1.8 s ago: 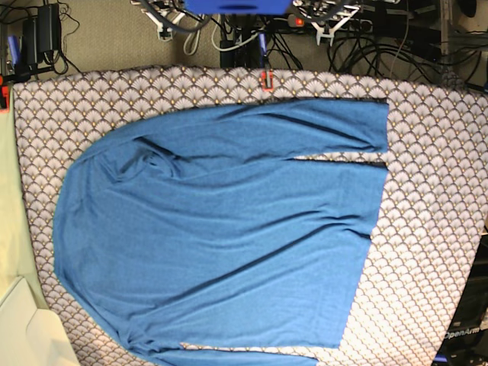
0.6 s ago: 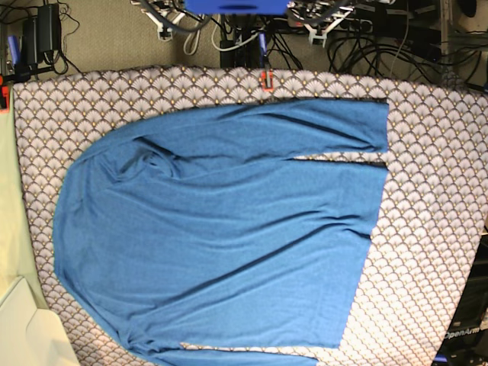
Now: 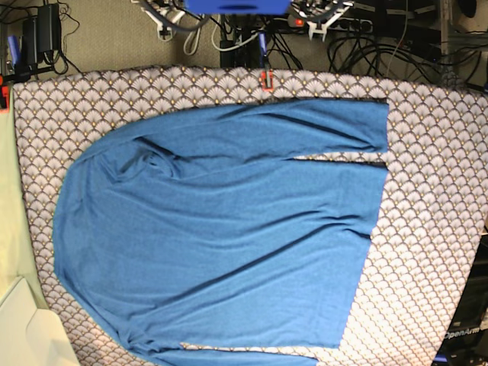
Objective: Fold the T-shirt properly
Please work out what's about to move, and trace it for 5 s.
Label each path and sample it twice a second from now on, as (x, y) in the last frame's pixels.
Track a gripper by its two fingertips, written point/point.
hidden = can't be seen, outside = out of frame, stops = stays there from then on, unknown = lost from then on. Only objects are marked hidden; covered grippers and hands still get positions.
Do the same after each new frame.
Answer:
robot's left gripper: (310, 4)/(309, 4) (309, 5)/(308, 5) outside (321, 2)/(320, 1) (321, 20)/(320, 20) (327, 30)/(326, 29) (352, 46)/(343, 45) (370, 67)/(351, 65) (380, 84)/(341, 79) (394, 84)/(362, 88) (394, 94)/(366, 105)
robot's right gripper: (178, 0)/(177, 0) outside outside (156, 7)/(155, 7) (142, 27)/(140, 28) (129, 45)/(127, 45) (111, 74)/(104, 74) (105, 86)/(94, 87) (106, 93)/(90, 94) (104, 98)/(87, 99) (105, 97)/(87, 99)

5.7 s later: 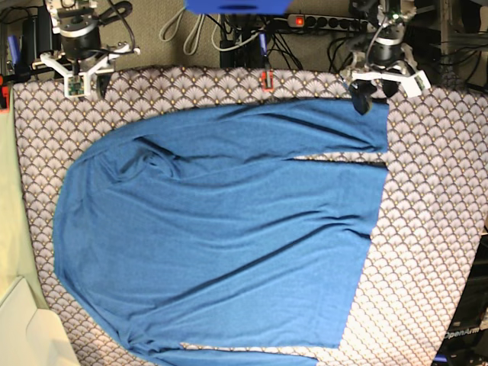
robot's left gripper: (383, 100)/(359, 115) (369, 106)/(366, 108) (369, 106)/(366, 107) (375, 99)/(359, 109) (377, 103)/(361, 114) (378, 107)/(364, 119) (371, 110)/(370, 110) (371, 109)/(370, 110) (378, 108)/(377, 109) stops
robot's right gripper: (105, 97)/(87, 99) (102, 95)/(85, 97) (102, 95)/(85, 97) (102, 95)/(85, 98) (101, 96)/(84, 98) (101, 99)/(83, 101) (84, 110)/(67, 111) (100, 119)/(84, 125) (115, 134)/(92, 148) (114, 141)/(91, 147) (101, 138)/(80, 139)

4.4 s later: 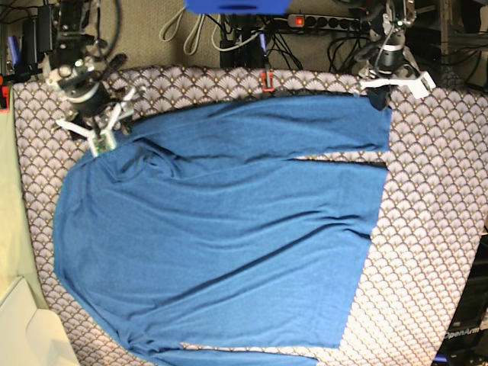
robot's left gripper: (378, 108)/(377, 109) (378, 108)/(377, 109) (378, 108)/(377, 109) (378, 108)/(377, 109) (377, 108)/(376, 109) (377, 109)/(376, 109) (377, 108)/(376, 109) (377, 109)/(376, 109) (379, 129)/(379, 130) stops
robot's right gripper: (126, 135)/(103, 144) (100, 137)/(79, 138) (102, 142)/(81, 143) (110, 146)/(90, 144) (104, 142)/(85, 139) (117, 151)/(98, 148) (116, 150)/(106, 148) (102, 147)/(101, 147) (94, 155)/(93, 155) (104, 147)/(92, 145) (109, 148)/(92, 146)

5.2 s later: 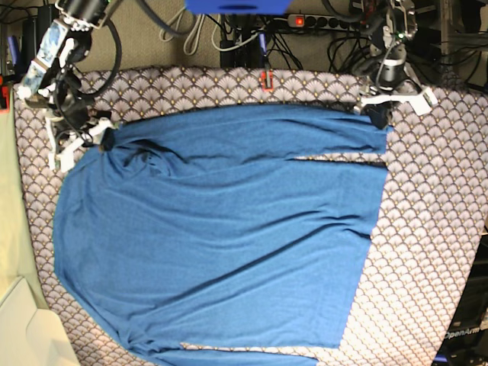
blue long-sleeved T-shirt: (217, 229) (217, 229) (217, 230) (217, 232) (216, 234) (216, 239) (215, 246) (214, 252) stops
robot's left gripper: (378, 128)/(377, 129) (378, 128)/(378, 129) (379, 131)/(378, 131) (368, 145)/(368, 145) (370, 159)/(369, 159) (372, 187)/(372, 188) (375, 201)/(374, 202) (378, 207)/(377, 208) (382, 214)/(381, 215) (380, 214)/(379, 215) (381, 202)/(363, 219)
robot's right gripper: (112, 148)/(96, 145) (112, 151)/(97, 149) (104, 148)/(102, 148) (99, 153)/(97, 153) (97, 161)/(95, 161) (93, 168)/(91, 167) (90, 182)/(88, 182) (84, 198)/(82, 198) (98, 200)/(96, 200) (100, 206)/(98, 205) (108, 205)/(89, 204)

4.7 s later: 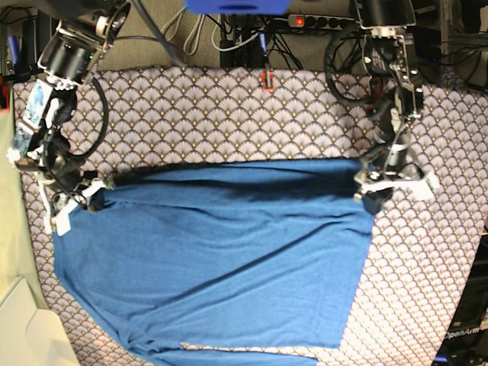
robot's left gripper: (378, 205)/(367, 216) (381, 194)/(363, 211) (397, 165)/(381, 183) (381, 166)/(367, 185) (374, 178)/(367, 188) (376, 186)/(375, 187) (394, 198)/(393, 199) (389, 187)/(388, 188) (388, 183)/(387, 185) (386, 176)/(385, 178) (382, 174)/(381, 176)
robot's right gripper: (103, 206)/(95, 205) (101, 205)/(82, 203) (95, 196)/(76, 194) (95, 193)/(76, 191) (78, 189)/(59, 186) (78, 190)/(59, 188) (78, 192)/(59, 189) (94, 181)/(75, 179) (113, 179)/(91, 176) (126, 196)/(100, 192) (140, 185)/(115, 180)

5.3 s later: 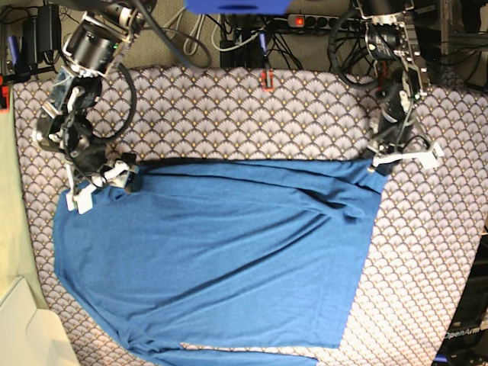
robot's left gripper: (382, 174)/(381, 176) (382, 177)/(381, 179) (383, 179)/(382, 181) (384, 194)/(383, 195) (387, 198)/(386, 199) (377, 173)/(367, 184) (414, 166)/(390, 178) (362, 185)/(353, 179) (381, 193)/(374, 186) (382, 195)/(374, 187) (389, 185)/(376, 166)
robot's right gripper: (139, 186)/(114, 181) (138, 187)/(124, 184) (131, 186)/(129, 186) (134, 191)/(133, 191) (137, 199)/(135, 199) (138, 198)/(136, 198) (138, 197)/(124, 197) (136, 187)/(123, 187) stops

